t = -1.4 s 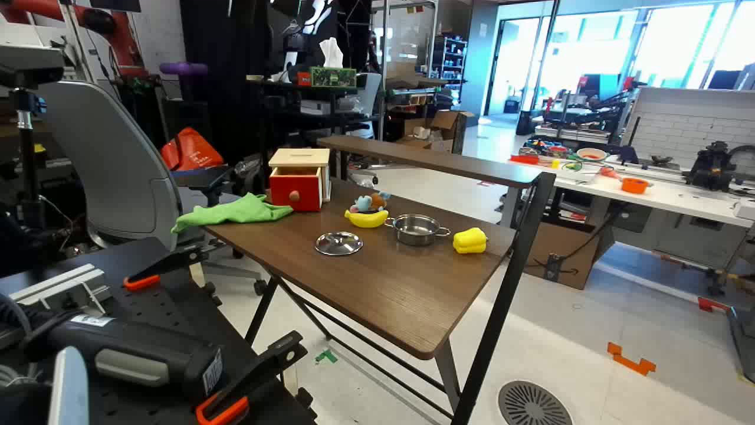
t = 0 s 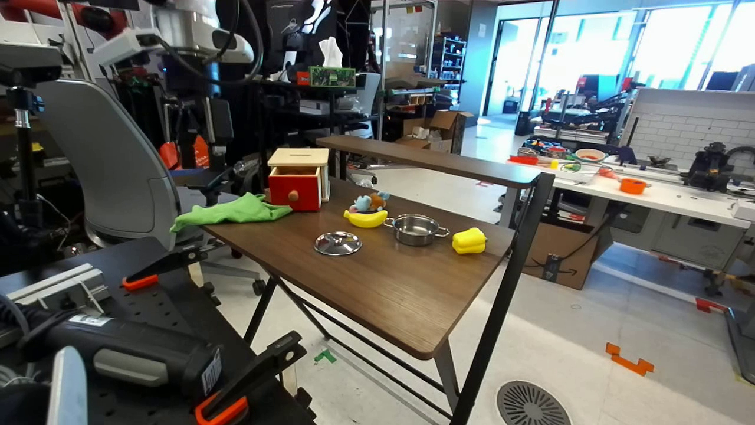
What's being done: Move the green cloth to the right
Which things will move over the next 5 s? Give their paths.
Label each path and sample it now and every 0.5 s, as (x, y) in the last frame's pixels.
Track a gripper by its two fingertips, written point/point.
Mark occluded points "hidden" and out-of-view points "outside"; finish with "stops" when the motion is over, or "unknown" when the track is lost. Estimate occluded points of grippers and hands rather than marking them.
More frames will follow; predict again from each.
green cloth: (234, 211) (234, 211) (234, 211) (234, 211) (233, 211) (232, 211) (234, 210) (235, 198) (250, 193) (271, 224) (279, 250)
gripper: (218, 169)/(192, 167) (240, 187)/(218, 178) (258, 193)/(237, 182) (248, 198)/(229, 186) (255, 199)/(245, 193) (258, 200)/(256, 199) (257, 197)/(256, 196) (249, 169)/(248, 169) (269, 157)/(267, 157) (308, 188)/(307, 188) (333, 258)/(332, 258)

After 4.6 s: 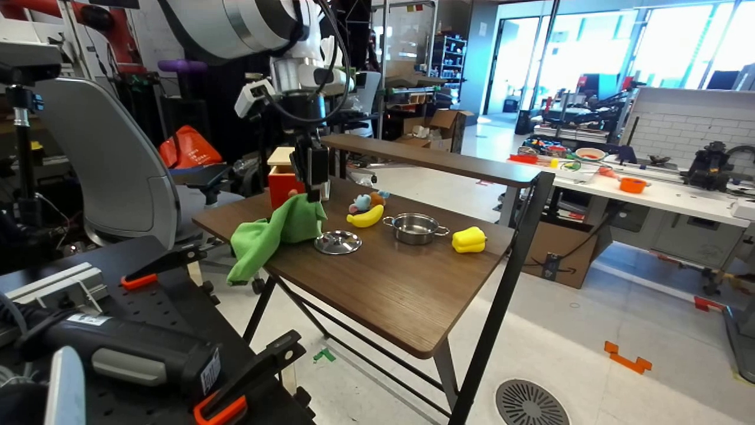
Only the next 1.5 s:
green cloth: (275, 233) (280, 255) stops
gripper: (316, 203)/(315, 203) (335, 266)/(334, 266) (343, 267)/(338, 267) (330, 201)/(317, 201)

